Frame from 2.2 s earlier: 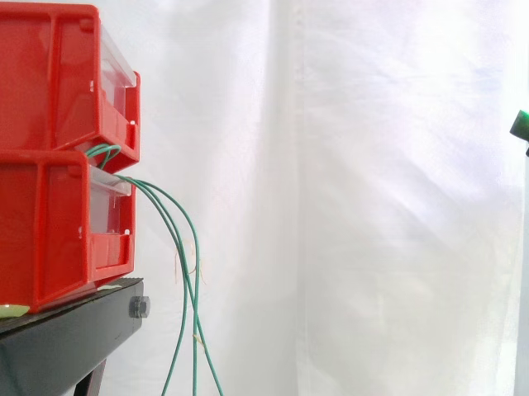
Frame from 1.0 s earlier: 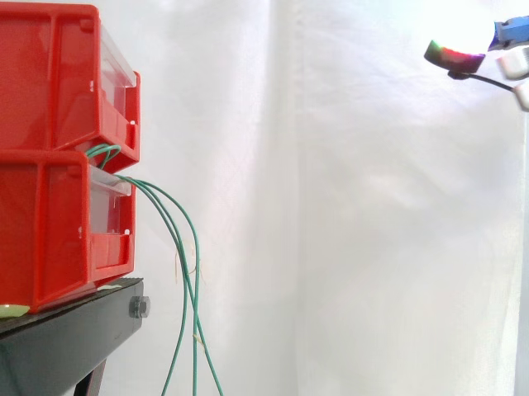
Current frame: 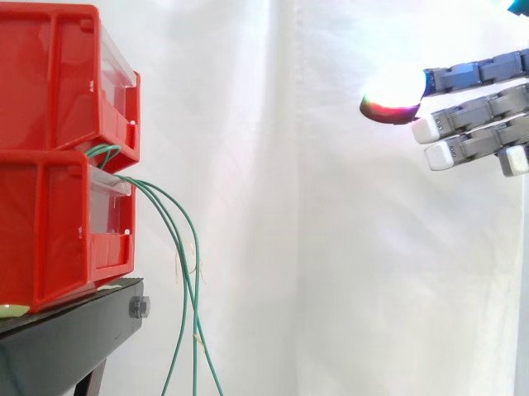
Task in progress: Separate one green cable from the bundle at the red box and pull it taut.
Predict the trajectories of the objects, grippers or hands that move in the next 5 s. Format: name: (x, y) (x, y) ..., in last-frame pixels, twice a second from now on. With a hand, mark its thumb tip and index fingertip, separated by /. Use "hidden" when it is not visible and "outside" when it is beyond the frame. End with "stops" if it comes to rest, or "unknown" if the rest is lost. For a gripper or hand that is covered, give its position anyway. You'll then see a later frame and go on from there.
five-fingered robot hand: (492, 0)/(368, 89) (430, 27)/(332, 136) (388, 60)/(297, 169) (354, 92)/(265, 195) (324, 115)/(244, 210) (294, 137)/(223, 226) (265, 151)/(193, 239) (236, 162)/(160, 251) (247, 135)/(172, 222) (267, 130)/(203, 213) (243, 136)/(176, 225)

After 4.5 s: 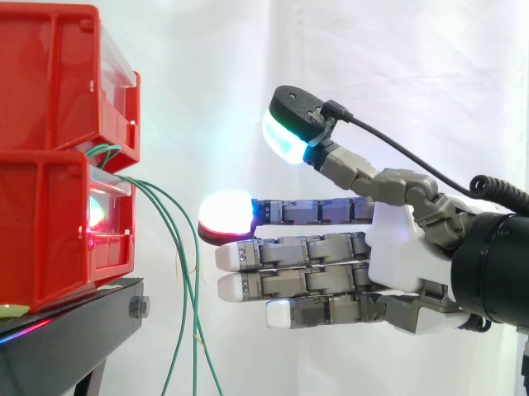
green cable: (198, 257) (193, 257) (189, 257) (187, 258) (190, 259) (191, 259) (194, 258) (178, 256) (171, 256) (191, 259) (197, 259)
green cable: (184, 267) (185, 267) (186, 267) (181, 267) (179, 267) (181, 267) (176, 266) (172, 265) (178, 265) stops
green cable: (187, 271) (195, 271) (203, 271) (194, 271) (186, 271) (188, 271) (189, 271) (184, 270) (180, 270) (184, 270) (186, 271)
five-fingered robot hand: (267, 130)/(203, 213) (243, 136)/(176, 225) (220, 141)/(149, 237) (217, 149)/(147, 245) (234, 184)/(169, 271) (228, 164)/(168, 247) (214, 119)/(154, 214) (215, 98)/(154, 207) (236, 128)/(172, 230) (263, 181)/(195, 271) (228, 166)/(165, 250)

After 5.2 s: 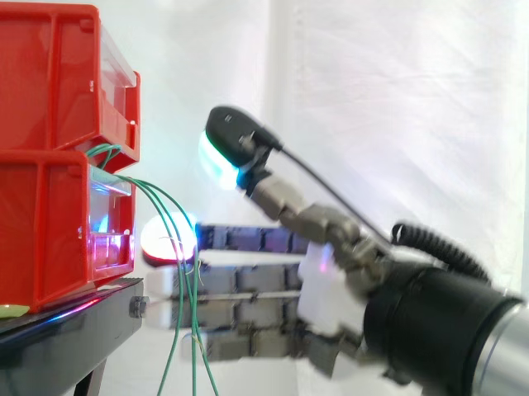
green cable: (196, 259) (195, 259) (198, 260) (227, 253) (262, 244) (281, 238) (303, 223) (332, 153) (313, 70) (226, 190) (186, 261)
green cable: (179, 267) (185, 267) (191, 266) (218, 261) (252, 254) (274, 249) (298, 236) (328, 170) (326, 85) (303, 182) (251, 264)
green cable: (186, 271) (188, 271) (196, 269) (225, 261) (259, 249) (279, 241) (301, 223) (329, 154) (322, 77) (278, 175) (234, 258)
five-fingered robot hand: (203, 153)/(145, 238) (198, 243)/(143, 310) (200, 223)/(150, 302) (207, 198)/(162, 296) (225, 193)/(186, 310) (255, 221)/(222, 351) (277, 225)/(250, 369) (278, 125)/(241, 274) (321, 0)/(217, 137) (358, 0)/(212, 153) (435, 68)/(232, 257)

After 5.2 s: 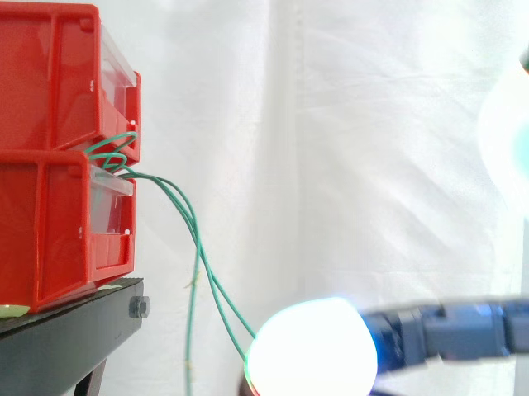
green cable: (198, 259) (212, 262) (212, 258) (208, 256) (192, 256) (177, 256) (192, 257) (187, 257) stops
green cable: (213, 289) (181, 271) (191, 271) (185, 267) (168, 266) (158, 265) (176, 266) (168, 267) (167, 267) (169, 267) (171, 267)
green cable: (217, 282) (274, 266) (245, 266) (195, 268) (177, 266) (159, 265) (182, 267) stops
five-fingered robot hand: (489, 136)/(255, 351) outside (527, 190)/(522, 346) (495, 186)/(439, 311) (379, 150)/(248, 256) (274, 117)/(138, 225) (263, 140)/(136, 240) (256, 153)/(146, 247) (254, 164)/(161, 252) (254, 173)/(179, 258) (237, 190)/(178, 273)

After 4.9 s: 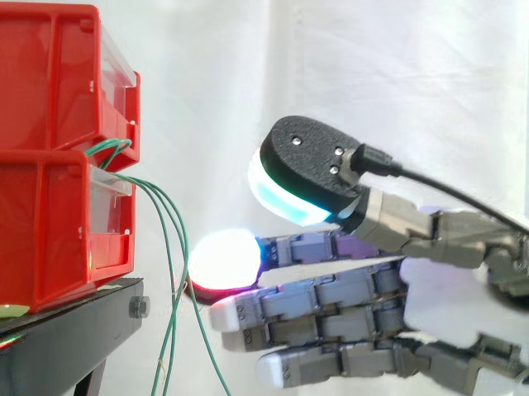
green cable: (186, 259) (183, 261) (187, 261) (187, 259) (189, 259) (202, 261) (214, 259) (223, 251) (236, 247) (266, 233) (270, 232)
green cable: (171, 267) (172, 267) (179, 267) (185, 266) (189, 265) (203, 265) (219, 261) (237, 252) (253, 245) (276, 236) (280, 239)
green cable: (186, 269) (182, 269) (182, 269) (188, 269) (191, 269) (206, 267) (224, 264) (248, 261) (269, 255) (286, 238) (294, 234)
five-fingered robot hand: (254, 180)/(193, 262) (169, 229)/(115, 315) (177, 232)/(122, 327) (193, 239)/(136, 350) (210, 258)/(152, 375) (242, 250)/(189, 366) (261, 239)/(214, 347) (261, 223)/(221, 311) (260, 219)/(231, 289) (267, 193)/(251, 276) (269, 188)/(260, 273)

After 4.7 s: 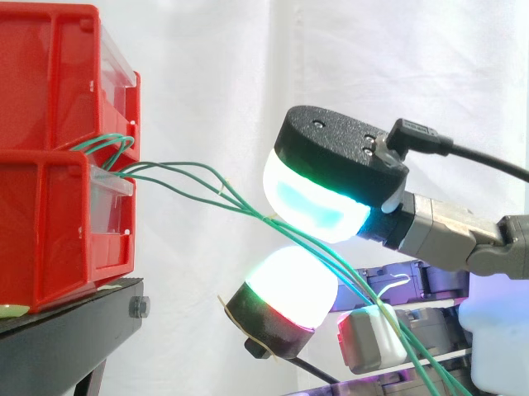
green cable: (278, 227) (266, 235) (254, 243) (244, 249) (247, 248) (249, 248) (252, 248) (254, 250) (256, 251) (258, 250) (266, 251)
green cable: (286, 232) (276, 244) (266, 256) (258, 266) (261, 265) (264, 264) (267, 264) (269, 264) (271, 264) (270, 262) (288, 269)
green cable: (293, 231) (294, 237) (296, 242) (297, 247) (293, 248) (290, 249) (287, 250) (291, 250) (294, 251) (293, 253) (307, 257)
five-fingered robot hand: (269, 183)/(260, 271) (269, 192)/(261, 274) (269, 201)/(262, 278) (270, 205)/(263, 281) (280, 188)/(262, 286) (289, 172)/(260, 290) (294, 169)/(261, 294) (286, 220)/(270, 296) (278, 272)/(279, 298) (291, 210)/(286, 297) (300, 243)/(319, 298)

